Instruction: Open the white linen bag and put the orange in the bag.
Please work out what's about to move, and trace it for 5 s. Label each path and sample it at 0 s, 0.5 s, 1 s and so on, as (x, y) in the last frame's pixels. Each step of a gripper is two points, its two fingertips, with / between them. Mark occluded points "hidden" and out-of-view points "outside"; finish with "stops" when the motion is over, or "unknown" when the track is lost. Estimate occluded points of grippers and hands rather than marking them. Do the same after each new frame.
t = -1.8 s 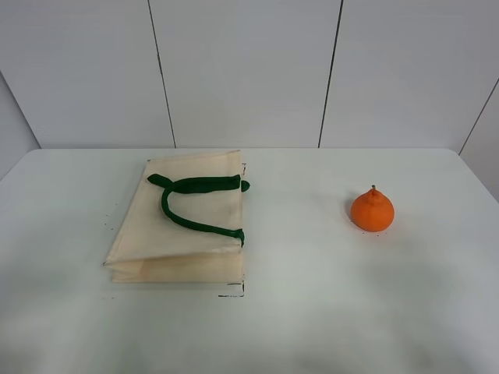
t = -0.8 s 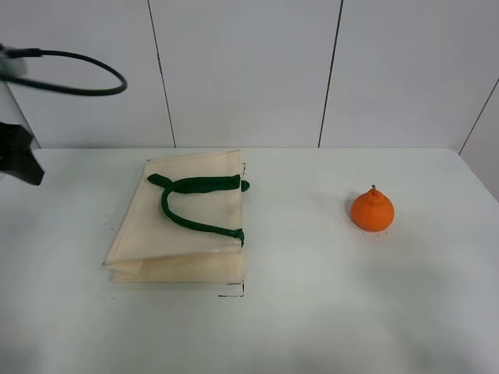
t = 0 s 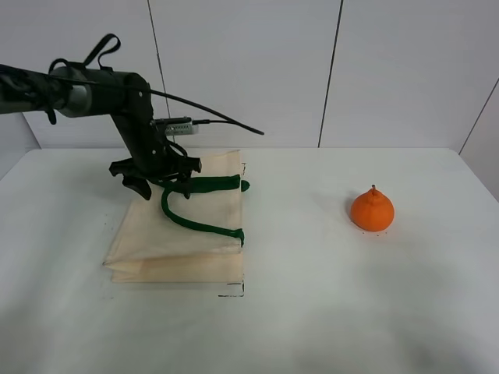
white linen bag with green handles: (186, 221) (186, 220) (185, 219) (184, 214) (183, 203) (186, 194) (188, 193) (188, 193) stops
orange: (372, 211) (372, 211) (372, 211) (372, 211) (372, 211) (372, 211) (372, 211) (374, 202) (314, 133) (232, 150) (198, 193)
left gripper: (148, 199)/(188, 198) (154, 217)/(190, 215) (160, 187)/(177, 185) (160, 123)/(165, 123) (149, 71)/(156, 70) (141, 47)/(149, 46) stops
right gripper: outside outside outside outside outside (418, 183)/(480, 181) (365, 196)/(414, 194) (364, 198)/(390, 193) (307, 132)/(334, 125) (225, 149)/(253, 142) (191, 174)/(229, 169)

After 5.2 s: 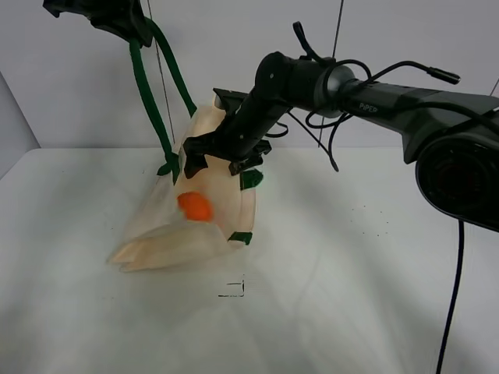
white linen bag with green handles: (193, 196) (192, 196) (192, 196) (192, 196) (192, 196) (192, 196) (192, 196) (192, 196) (192, 199) (191, 212) (191, 215)
orange: (195, 208) (180, 206) (180, 206) (180, 206) (180, 206) (180, 206) (180, 206) (180, 206) (180, 206) hidden hidden
left gripper: (142, 48)/(150, 46) (142, 48)/(150, 46) (142, 48)/(150, 46) (142, 48)/(150, 46) (142, 48)/(150, 46) (142, 48)/(150, 46) (142, 48)/(150, 46) (142, 48)/(150, 46) (150, 65)/(159, 63) (184, 137)/(197, 134) (165, 163)/(192, 160)
right gripper: (188, 178)/(232, 175) (268, 167)/(313, 159) (354, 155)/(402, 153) (373, 170)/(426, 168) (451, 278)/(497, 277) (485, 320)/(497, 321) outside outside outside outside outside

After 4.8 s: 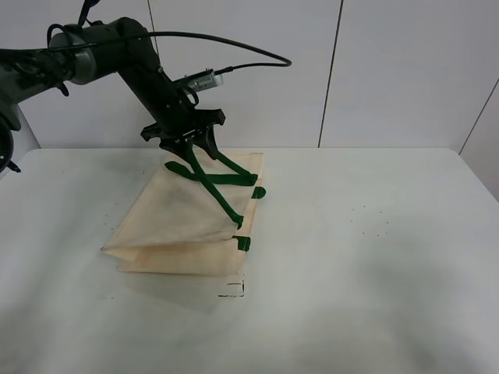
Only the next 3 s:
left gripper: (189, 162)/(215, 159) (138, 164)/(167, 161) (93, 166)/(126, 163) (66, 182)/(103, 178) (22, 246)/(49, 242) outside outside

